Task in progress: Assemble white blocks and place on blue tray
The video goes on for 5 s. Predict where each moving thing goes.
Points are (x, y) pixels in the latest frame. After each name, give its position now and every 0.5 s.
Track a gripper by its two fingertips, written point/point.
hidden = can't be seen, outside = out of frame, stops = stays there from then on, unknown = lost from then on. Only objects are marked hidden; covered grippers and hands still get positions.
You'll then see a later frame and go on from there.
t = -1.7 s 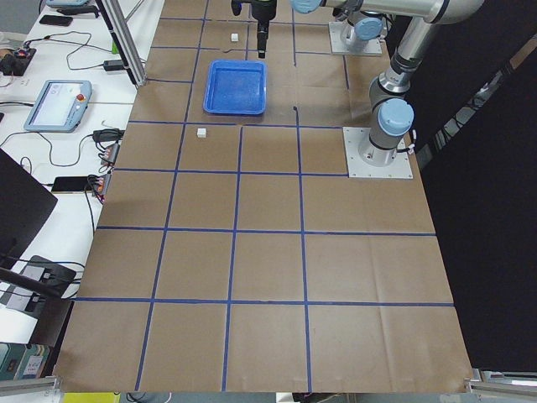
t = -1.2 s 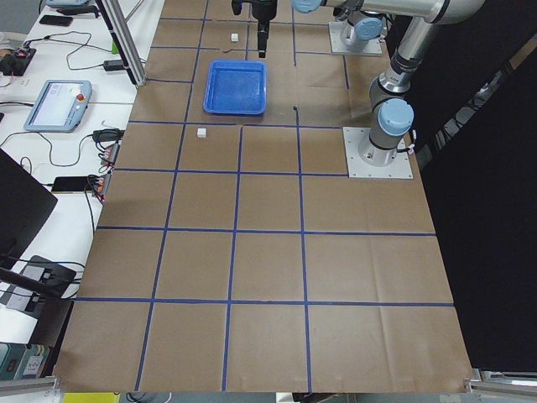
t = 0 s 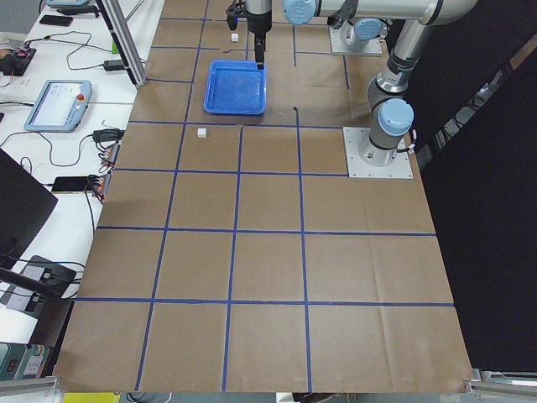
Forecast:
white block: (201, 133) (201, 133) (201, 133) (201, 133) (201, 133) (201, 133) (201, 130) (207, 125) (221, 113) (229, 103) (236, 92)
robot's left gripper: (260, 69)/(261, 52) (231, 97)/(232, 80) (207, 124)/(209, 107) (206, 135)/(208, 119) (203, 139)/(205, 123) (202, 140)/(203, 127) (202, 137)/(203, 131) (206, 131)/(207, 125) (222, 115)/(227, 110) (230, 99)/(237, 96) (233, 92)/(241, 92)
robot's right gripper: outside outside outside outside (236, 5)/(218, 4) (243, 24)/(226, 24) (247, 32)/(230, 32) (246, 36)/(230, 36) stops

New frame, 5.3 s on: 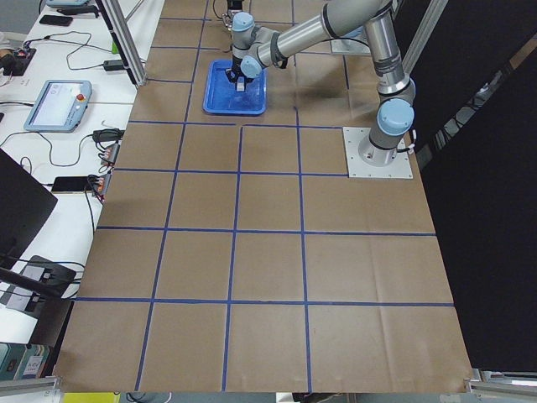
white block: hidden hidden (232, 28) hidden hidden (234, 68) (236, 72) (239, 79) (242, 84) stops
robot's left gripper: (237, 89)/(244, 89) (237, 90)/(244, 90) (235, 90)/(247, 91) (232, 85)/(249, 85) (239, 73)/(259, 70) (254, 57)/(276, 52) (255, 56)/(276, 48) (260, 54)/(269, 40) (262, 49)/(264, 33) stops
robot's right gripper: (241, 38)/(233, 38) (238, 36)/(232, 36) (236, 26)/(229, 25) (240, 30)/(233, 29) (239, 45)/(232, 44) (238, 64)/(231, 63) (241, 76)/(234, 75) (245, 83)/(238, 82) stops

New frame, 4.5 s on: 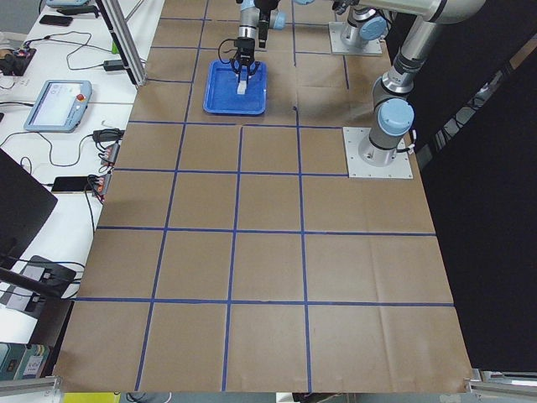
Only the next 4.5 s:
robot's right gripper: (247, 86)/(240, 85) (247, 86)/(240, 85) (247, 87)/(240, 86) (247, 87)/(239, 86) (250, 84)/(233, 81) (237, 72)/(220, 67) (234, 44)/(219, 38) (248, 22)/(241, 14) outside outside

